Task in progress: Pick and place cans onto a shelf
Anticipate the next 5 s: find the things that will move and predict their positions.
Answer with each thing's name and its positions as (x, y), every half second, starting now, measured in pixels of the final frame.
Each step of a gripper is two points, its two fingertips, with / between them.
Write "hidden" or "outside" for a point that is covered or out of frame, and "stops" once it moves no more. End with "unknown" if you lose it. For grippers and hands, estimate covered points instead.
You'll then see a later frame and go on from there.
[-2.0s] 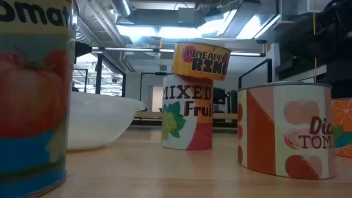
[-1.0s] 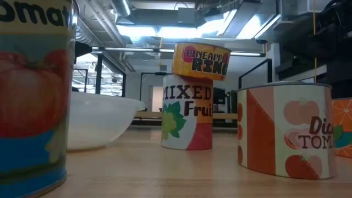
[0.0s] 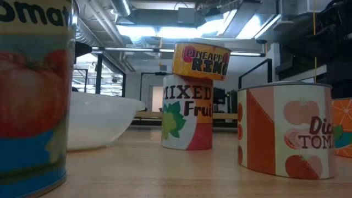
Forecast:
robot's left gripper: (91, 50)/(88, 49) (92, 51)/(89, 50) (95, 52)/(90, 49) (96, 53)/(88, 48) (97, 50)/(88, 45) (96, 26)/(87, 12) outside outside (51, 4)/outside outside outside

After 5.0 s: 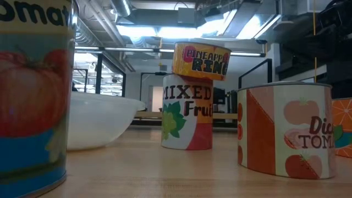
green and yellow oranges can: hidden hidden hidden hidden hidden hidden hidden (107, 35) (127, 48) (139, 61) (141, 69)
robot's left gripper: outside outside outside outside outside outside outside outside (119, 21)/(119, 21) (133, 42)/(133, 42) (134, 51)/(134, 51)

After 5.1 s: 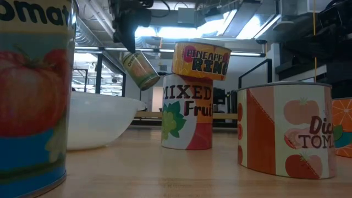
green and yellow oranges can: (141, 70) (146, 73) (149, 81) (142, 82) (139, 94) (140, 95) (140, 95) (141, 96) stops
robot's left gripper: (134, 52)/(134, 52) (138, 59)/(138, 59) (145, 64)/(145, 64) (139, 65)/(139, 65) (137, 78)/(137, 78) (138, 79)/(138, 79) (139, 80)/(139, 80) (141, 80)/(141, 80) (144, 81)/(144, 80) (144, 80)/(145, 80) (146, 52)/(146, 51)
robot's right gripper: (287, 46)/(283, 48) (286, 46)/(283, 48) (286, 46)/(283, 48) (287, 46)/(283, 48) (286, 46)/(283, 48) (287, 46)/(283, 48) (287, 46)/(283, 48) (286, 46)/(283, 48) (286, 46)/(283, 48) (286, 45)/(283, 46) (289, 24)/(284, 28)

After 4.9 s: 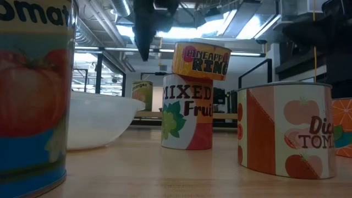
orange and teal oranges can: (350, 128) (350, 128) (350, 128) (350, 128) (350, 128) (350, 128) (349, 128) (348, 118) (345, 95) (343, 71) (304, 43)
robot's left gripper: (146, 61)/(146, 59) (141, 18)/(141, 14) (128, 37)/(126, 32) (127, 46)/(124, 40) (123, 43)/(118, 37) stops
robot's right gripper: (288, 28)/(284, 31) outside/(287, 8) outside outside outside outside outside outside outside outside outside

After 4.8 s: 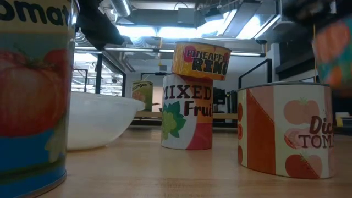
orange and teal oranges can: (341, 57) (247, 22) (185, 13) (169, 41) (153, 70) (143, 90) (143, 94) stops
robot's right gripper: outside outside outside (161, 38)/(160, 38) (153, 74)/(153, 74) (147, 78)/(147, 78) (145, 89)/(145, 89) (145, 91)/(145, 91) (143, 90)/(143, 90) stops

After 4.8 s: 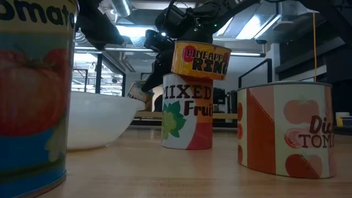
robot's right gripper: (142, 89)/(142, 89) (143, 89)/(143, 89) (144, 91)/(144, 91) (148, 84)/(148, 84) (147, 85)/(147, 86) (146, 89)/(146, 89) (145, 89)/(145, 89) (145, 88)/(144, 88) (137, 82)/(137, 82) (151, 56)/(150, 57) (210, 3)/(206, 7)

